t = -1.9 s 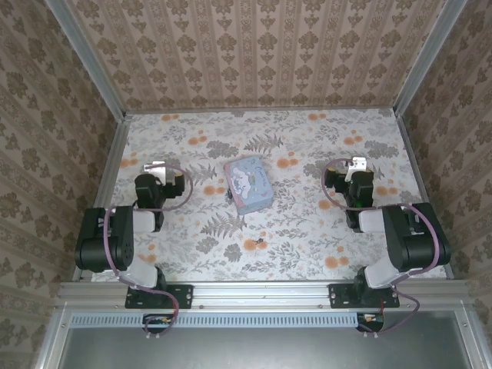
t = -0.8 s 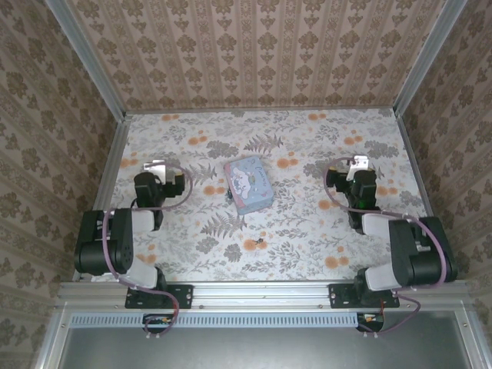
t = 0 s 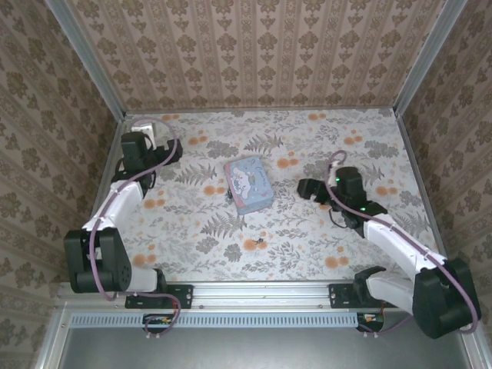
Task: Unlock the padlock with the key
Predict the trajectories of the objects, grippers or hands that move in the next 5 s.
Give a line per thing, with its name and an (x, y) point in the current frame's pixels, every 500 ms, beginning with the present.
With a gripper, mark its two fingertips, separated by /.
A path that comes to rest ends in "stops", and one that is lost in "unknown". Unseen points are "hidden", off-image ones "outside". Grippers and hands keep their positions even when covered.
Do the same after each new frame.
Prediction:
light blue cartoon tin box: (249, 184) (249, 184) (249, 184) (250, 185) (253, 185) (261, 184) stops
small blue padlock: (229, 194) (229, 194) (229, 194) (231, 196) (241, 202) (256, 205) stops
robot's left gripper: (150, 149)/(175, 144) (196, 148)/(217, 145) (221, 148)/(240, 146) (233, 159)/(250, 158) (231, 177)/(248, 175) (236, 186)/(255, 184) (235, 188)/(254, 184) (209, 178)/(230, 171) (191, 189)/(211, 178) (196, 190)/(215, 180) (199, 192)/(218, 182)
robot's right gripper: (301, 184)/(321, 187) (267, 212)/(285, 218) (254, 208)/(271, 215) (251, 199)/(267, 208) (266, 178)/(280, 191) (273, 168)/(286, 181) (275, 165)/(288, 179) (283, 183)/(299, 192) (265, 238)/(283, 239) (254, 239)/(271, 237) (254, 242)/(269, 239)

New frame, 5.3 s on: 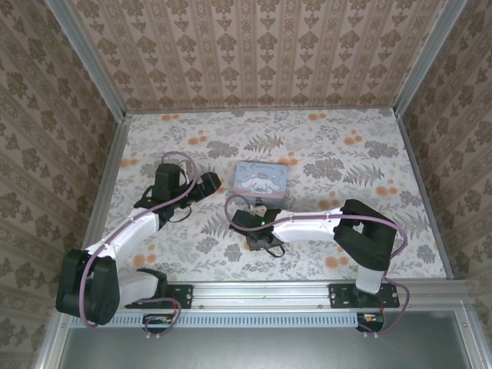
small metal key: hidden hidden hidden hidden (255, 203) (256, 202) (256, 200) (252, 196) (249, 191) (247, 177) (246, 165)
robot's left gripper: (199, 192)/(218, 181) (202, 193)/(220, 183) (207, 195)/(226, 185) (227, 200)/(242, 190) (245, 193)/(256, 186) (253, 192)/(260, 187) (255, 192)/(259, 189) (258, 191)/(258, 190) (252, 186)/(252, 186) (247, 164)/(247, 164) (245, 150)/(245, 150)
robot's right gripper: (256, 241)/(267, 239) (260, 238)/(261, 238) (269, 234)/(270, 234) (267, 210)/(267, 210) (259, 200)/(260, 200) (259, 197)/(260, 198) (259, 197)/(260, 197) (259, 197)/(260, 197) (268, 194)/(287, 204) (281, 176)/(296, 186) (269, 164)/(274, 168)

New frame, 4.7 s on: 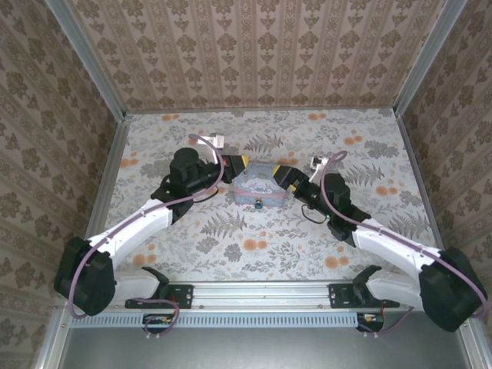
small metal key: (247, 171) (246, 161) stops
robot's left gripper: (247, 158)/(247, 158) (245, 148)/(245, 148) (247, 149)/(247, 149) (247, 148)/(247, 148) (248, 148)/(248, 148) (247, 149)/(247, 149) stops
robot's right gripper: (275, 169)/(287, 178) (262, 161)/(266, 165) (253, 157)/(255, 159) (249, 161)/(251, 163) (249, 161)/(250, 162) (249, 161)/(249, 162) (248, 160)/(249, 162) (248, 161)/(249, 162) (249, 163)/(250, 165) stops

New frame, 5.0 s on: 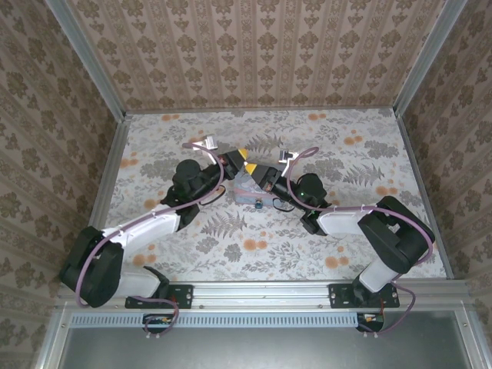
small metal key: (245, 162) (247, 163) (247, 163) (248, 165) (248, 166) (248, 166) (248, 165) (248, 165) (250, 165) (263, 169) (262, 169)
robot's left gripper: (245, 151)/(245, 151) (243, 154)/(243, 154) (231, 154)/(241, 149) (237, 161)/(245, 157) (243, 159)/(248, 156) (248, 157)/(248, 157) (249, 156)/(249, 156) (248, 155)/(248, 155) (248, 154)/(248, 154) (227, 168)/(239, 165) (244, 215)/(262, 220)
robot's right gripper: (248, 166)/(248, 166) (248, 166)/(248, 167) (251, 166)/(251, 167) (251, 168)/(251, 168) (250, 168)/(250, 169) (250, 169)/(250, 169) (249, 168)/(250, 169) (249, 167)/(250, 168) (249, 167)/(249, 167) (269, 170)/(269, 170) (269, 171)/(269, 171)

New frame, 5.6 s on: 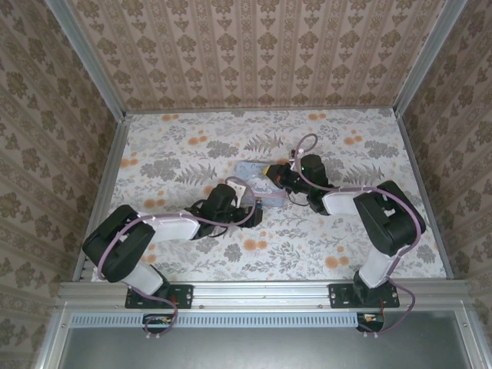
small blue padlock: (258, 204) (260, 203) (261, 202) (265, 200) hidden hidden hidden (266, 198) hidden hidden hidden
robot's left gripper: (243, 208)/(260, 213) (252, 208)/(267, 214) (258, 204)/(272, 211) (263, 201)/(277, 207) (263, 200)/(276, 204) (265, 198)/(276, 200) (265, 199)/(275, 200) (268, 203)/(277, 204) (263, 196)/(272, 196) stops

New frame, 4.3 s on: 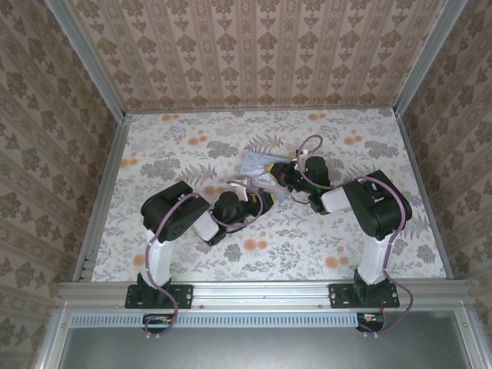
small metal key: (264, 168) (264, 168) (264, 168) (266, 171) (272, 186) (279, 201) (276, 214) (273, 220) (270, 216) (272, 210) (277, 206)
robot's left gripper: (264, 196)/(273, 196) (266, 197)/(273, 197) (265, 196)/(270, 196) (266, 195)/(268, 195) (266, 194)/(267, 194) (260, 197)/(260, 196) (259, 200)/(259, 199) (261, 200)/(262, 199) stops
robot's right gripper: (267, 169)/(267, 169) (267, 169)/(267, 169) (267, 169)/(267, 169) (268, 168)/(268, 169) (273, 172)/(273, 172) (286, 194)/(286, 194) (276, 219)/(276, 219) (275, 221)/(275, 221) (272, 217)/(273, 217) (277, 208)/(277, 208) (280, 207)/(280, 207)

